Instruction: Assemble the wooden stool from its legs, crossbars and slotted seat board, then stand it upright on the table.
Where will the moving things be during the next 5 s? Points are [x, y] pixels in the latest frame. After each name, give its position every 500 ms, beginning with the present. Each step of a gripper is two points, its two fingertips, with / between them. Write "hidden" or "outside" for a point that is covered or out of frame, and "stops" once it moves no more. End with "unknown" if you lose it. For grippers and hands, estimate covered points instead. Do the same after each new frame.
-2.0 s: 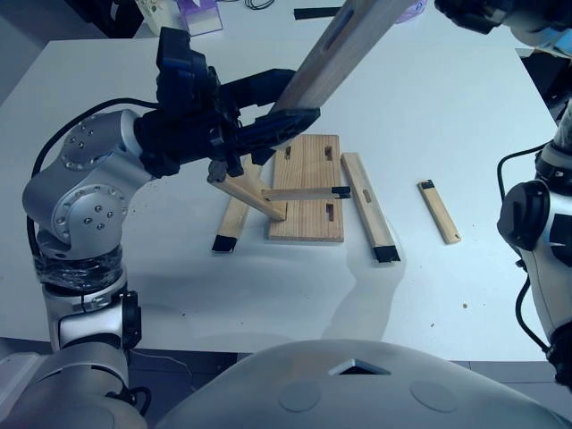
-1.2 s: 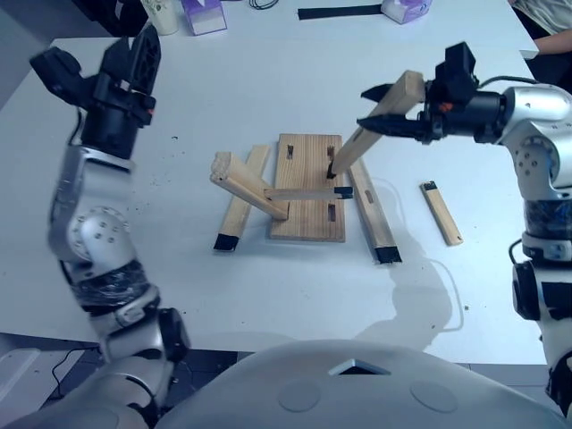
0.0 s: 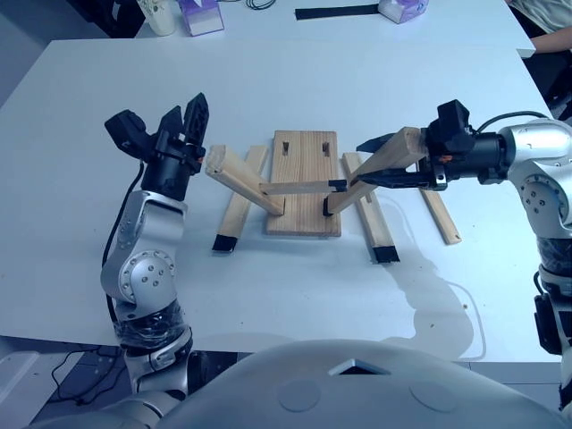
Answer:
slotted wooden seat board: [304, 183] [300, 181] [301, 181] [302, 183] [303, 184] [305, 183] [309, 175] [310, 169] [309, 166] [311, 167] [315, 168]
wooden stool leg: [248, 183] [247, 183] [248, 185] [248, 186] [247, 188] [247, 185] [251, 169] [253, 157] [250, 151] [251, 150] [258, 152]
wooden stool leg: [372, 174] [366, 174] [365, 173] [362, 173] [360, 173] [358, 173] [359, 169] [358, 165] [356, 160] [356, 158] [363, 159]
short wooden crossbar: [303, 187] [302, 184] [304, 184] [303, 184] [301, 185] [301, 183] [304, 173] [305, 164] [302, 161] [302, 162] [309, 163]
left gripper: [179, 105]/[202, 92] [214, 141]/[240, 134] [218, 144]/[245, 138] [216, 141]/[244, 136] [213, 138]/[244, 134] [211, 120]/[246, 118] [213, 45]/[262, 44] [249, 52]/[288, 54] [294, 125]/[306, 126] [213, 106]/[223, 101] [104, 89]/[113, 85]
right gripper: [356, 148]/[357, 177] [348, 153]/[349, 181] [345, 155]/[349, 182] [341, 154]/[345, 182] [337, 154]/[340, 182] [335, 153]/[336, 181] [341, 148]/[338, 175] [342, 143]/[337, 169] [338, 138]/[332, 163] [337, 137]/[330, 161] [344, 137]/[337, 162]

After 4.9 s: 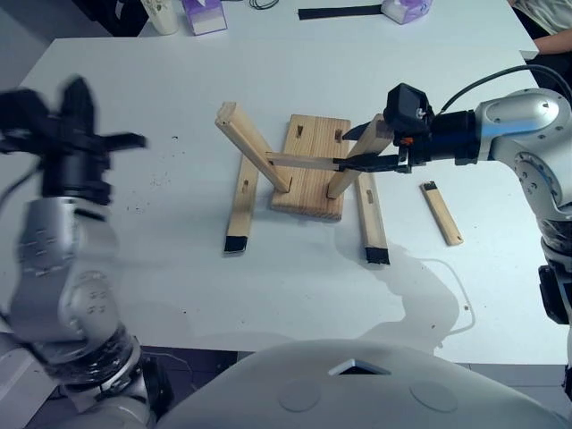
slotted wooden seat board: [314, 167] [320, 171] [309, 169] [301, 172] [302, 175] [301, 177] [300, 177] [300, 177] stops
wooden stool leg: [256, 150] [269, 159] [256, 155] [251, 160] [255, 168] [253, 171] [253, 172] [254, 168] [247, 169] stops
wooden stool leg: [360, 158] [373, 160] [358, 160] [356, 163] [359, 164] [357, 164] [356, 164] [357, 164] [351, 166] stops
short wooden crossbar: [307, 162] [318, 167] [306, 165] [301, 170] [305, 174] [304, 175] [304, 175] [305, 174] [298, 175] stops
left gripper: [71, 80]/[80, 77] [235, 122]/[241, 119] [132, 128]/[139, 125] [217, 129]/[224, 127] [176, 132]/[183, 130] [173, 168]/[178, 166] [184, 154]/[189, 152] [219, 142]/[225, 141] [165, 134]/[171, 132] [184, 52]/[192, 51] [223, 16]/[232, 16]
right gripper: [341, 137]/[334, 162] [354, 140]/[349, 164] [338, 140]/[333, 164] [334, 144]/[331, 167] [382, 128]/[374, 160] [404, 135]/[389, 148] [390, 137]/[381, 142] [377, 143]/[372, 147] [412, 109]/[406, 113] [376, 49]/[371, 53] [331, 23]/[327, 28]

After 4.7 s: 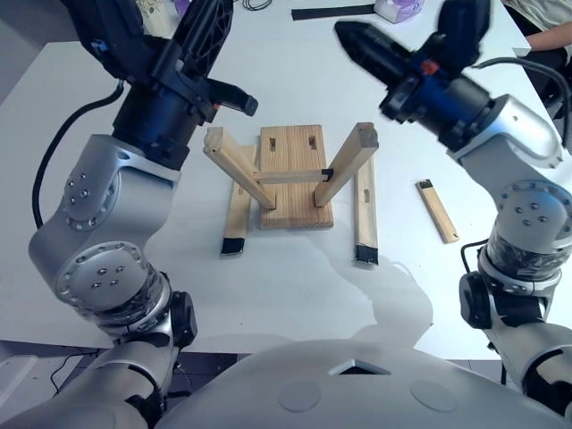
slotted wooden seat board: [294, 177] [297, 175] [298, 174] [298, 175] [302, 180] [299, 194] [291, 185] [292, 184] [293, 184] [293, 183] [301, 187]
wooden stool leg: [242, 171] [246, 168] [247, 167] [245, 167] [238, 164] [227, 133] [222, 116] [224, 115] [239, 103] [254, 92] [304, 96]
wooden stool leg: [346, 167] [349, 165] [351, 164] [349, 167] [342, 180] [258, 203] [232, 184] [235, 183] [224, 165] [213, 147] [243, 123]
short wooden crossbar: [293, 176] [297, 174] [299, 173] [297, 174] [290, 181] [245, 166] [233, 150] [236, 148] [239, 137] [242, 126] [278, 118]
wooden stool leg: [240, 200] [240, 200] [240, 200] [240, 200] [240, 200] [224, 182] [210, 173] [212, 172] [212, 170] stops
left gripper: [220, 0]/[230, 0] [225, 26]/[234, 26] [223, 93]/[229, 95] [242, 190]/[245, 194] [270, 202]/[273, 206] [248, 178]/[250, 181] [217, 165]/[220, 169] [240, 227]/[242, 230] [243, 214]/[246, 217] [247, 201]/[250, 204] [265, 185]/[267, 189]
right gripper: [339, 21]/[334, 27] [326, 24]/[321, 30] [336, 56]/[333, 60] [347, 127]/[345, 131] [315, 176]/[315, 180] [285, 208]/[285, 212] [302, 157]/[302, 161] [348, 126]/[347, 130] [338, 145]/[338, 149] [328, 164]/[329, 168] [327, 189]/[328, 192]

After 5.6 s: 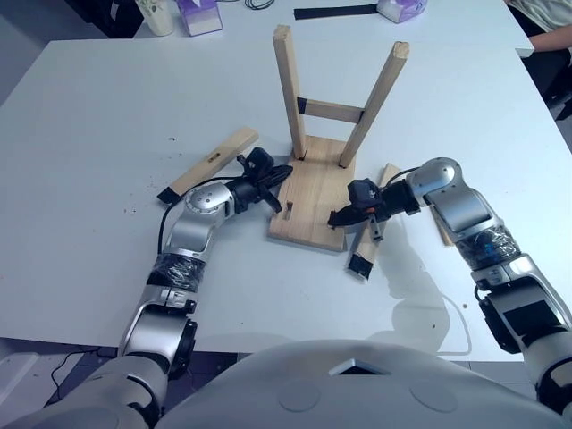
slotted wooden seat board: [314, 192] [310, 191] [309, 189] [310, 190] [307, 196] [303, 200] [302, 202] stops
wooden stool leg: [373, 106] [367, 105] [368, 102] [364, 102] [350, 105] [339, 105] [334, 105] [334, 105] [334, 105] [332, 107] [329, 108]
wooden stool leg: [291, 94] [285, 92] [287, 90] [282, 93] [266, 104] [254, 110] [249, 113] stops
short wooden crossbar: [331, 111] [324, 109] [326, 107] [322, 108] [307, 114] [296, 118] [292, 119] [292, 119] [292, 119] [290, 120] [288, 121]
short wooden crossbar: [442, 214] [442, 214] [442, 214] [442, 214] [442, 214] [442, 214] [442, 214] [442, 214] [442, 214] [445, 189] [449, 164]
left gripper: [290, 165]/[293, 169] [270, 188]/[273, 192] [245, 176]/[248, 180] [270, 196]/[273, 199] [255, 194]/[258, 197] [187, 145]/[192, 146] [149, 147]/[155, 146] [130, 183]/[139, 179] [112, 218]/[122, 213] [105, 197]/[116, 192] [98, 177]/[109, 170]
right gripper: [327, 220]/[329, 223] [326, 209]/[327, 212] [344, 165]/[344, 169] [346, 154]/[346, 158] [348, 155]/[347, 159] [402, 143]/[395, 147] [430, 156]/[418, 162] [443, 185]/[424, 193] [455, 214]/[430, 224] [459, 198]/[438, 206] [464, 183]/[446, 187]

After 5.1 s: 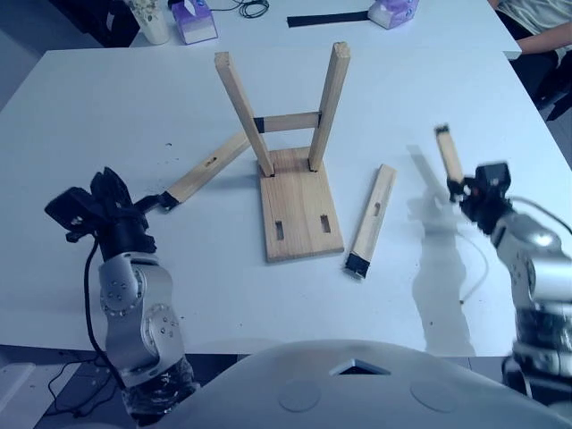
wooden stool leg: [205, 170] [207, 166] [207, 166] [207, 166] [207, 166] [207, 167] [206, 167] [207, 166] [225, 172] [244, 182] [242, 182]
short wooden crossbar: [450, 159] hidden hidden hidden [344, 11] [309, 26] [266, 46] [158, 120] [158, 166] [207, 192] [220, 137]
left gripper: [97, 173]/[107, 166] outside [264, 0]/[290, 0] [265, 0]/[295, 0] [260, 0]/[291, 0] [246, 0]/[274, 7] [230, 0]/[254, 15] [150, 94]/[165, 106] [154, 146]/[168, 156] [208, 171]/[218, 184] [222, 115]/[233, 130]
right gripper: [465, 180]/[448, 183] outside outside [382, 8]/[374, 20] [368, 18]/[366, 45] [388, 37]/[386, 65] [417, 59]/[413, 84] [467, 35]/[455, 55] [451, 38]/[439, 56] [443, 42]/[431, 58] [432, 38]/[421, 54]

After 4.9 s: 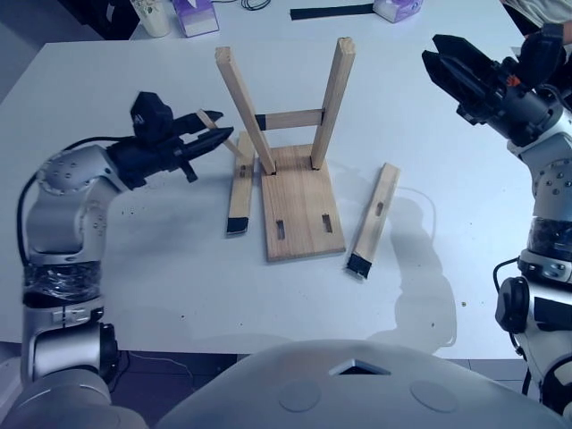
wooden stool leg: [242, 182] [242, 182] [244, 193] [247, 203] [248, 208] [248, 209] [248, 210] [251, 214] [251, 214] [252, 212] [253, 205]
short wooden crossbar: [222, 136] [215, 140] [222, 158] [229, 175] [231, 180] [231, 175] [233, 179] [243, 187] [243, 186] [244, 183] [241, 177]
left gripper: [223, 114]/[234, 129] [217, 121]/[228, 134] [226, 140]/[234, 155] [234, 159]/[241, 176] [238, 164]/[243, 180] [238, 158]/[242, 174] [241, 162]/[244, 178] [255, 173]/[255, 190] [254, 173]/[254, 189] [257, 168]/[256, 184] [250, 160]/[255, 181]
right gripper: [433, 37]/[423, 53] [425, 44]/[415, 59] [422, 48]/[411, 62] [419, 51]/[408, 66] [416, 57]/[405, 71] [413, 65]/[401, 77] [410, 69]/[400, 80] [407, 68]/[397, 79] [402, 72]/[393, 81] [401, 71]/[392, 80] [415, 67]/[405, 73]

